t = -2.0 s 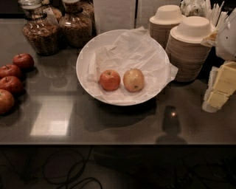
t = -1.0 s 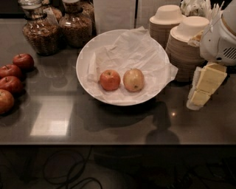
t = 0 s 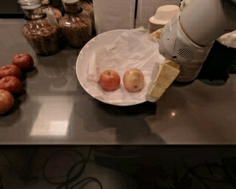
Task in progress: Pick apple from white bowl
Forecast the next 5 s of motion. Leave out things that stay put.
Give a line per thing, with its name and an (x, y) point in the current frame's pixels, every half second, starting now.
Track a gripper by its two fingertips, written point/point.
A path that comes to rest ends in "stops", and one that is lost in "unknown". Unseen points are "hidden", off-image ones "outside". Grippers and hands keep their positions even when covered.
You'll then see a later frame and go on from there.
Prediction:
red apple: (110, 80) (110, 80) (110, 80) (110, 80) (110, 80) (110, 80) (110, 80) (110, 80) (110, 80) (111, 76) (114, 77)
robot gripper: (150, 99)/(151, 38) (138, 93)/(138, 44) (127, 87)/(126, 49) (118, 84)/(117, 53) (116, 89)/(113, 55) (112, 93)/(110, 58) (109, 95)/(106, 62) (109, 91)/(109, 66) (109, 89)/(110, 67) (109, 87)/(110, 63) (113, 88)/(114, 64)

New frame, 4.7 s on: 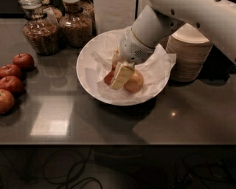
red apple: (114, 77) (114, 77) (114, 77) (114, 75) (114, 79) (113, 85) (112, 87) (112, 85) (111, 82) stops
robot gripper: (113, 88)/(114, 64) (113, 88)/(114, 64) (113, 88)/(115, 64) (112, 87)/(112, 63) (113, 90)/(111, 59) (115, 94)/(112, 53) (115, 90)/(112, 57) (113, 82)/(111, 67) (112, 81)/(110, 71) (114, 86)/(111, 66) (119, 94)/(110, 50)

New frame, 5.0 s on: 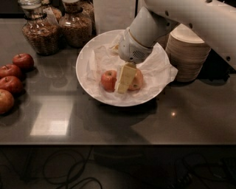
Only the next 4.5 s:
red apple: (111, 81) (111, 81) (111, 81) (111, 81) (111, 80) (111, 80) (111, 80) (112, 80) (116, 76) (120, 69)
robot gripper: (119, 94)/(110, 50) (117, 93)/(112, 54) (116, 91)/(113, 58) (115, 94)/(112, 58) (113, 92)/(110, 63) (110, 89)/(110, 68) (110, 90)/(110, 68) (112, 90)/(111, 68) (117, 86)/(115, 63) (122, 80)/(118, 57)

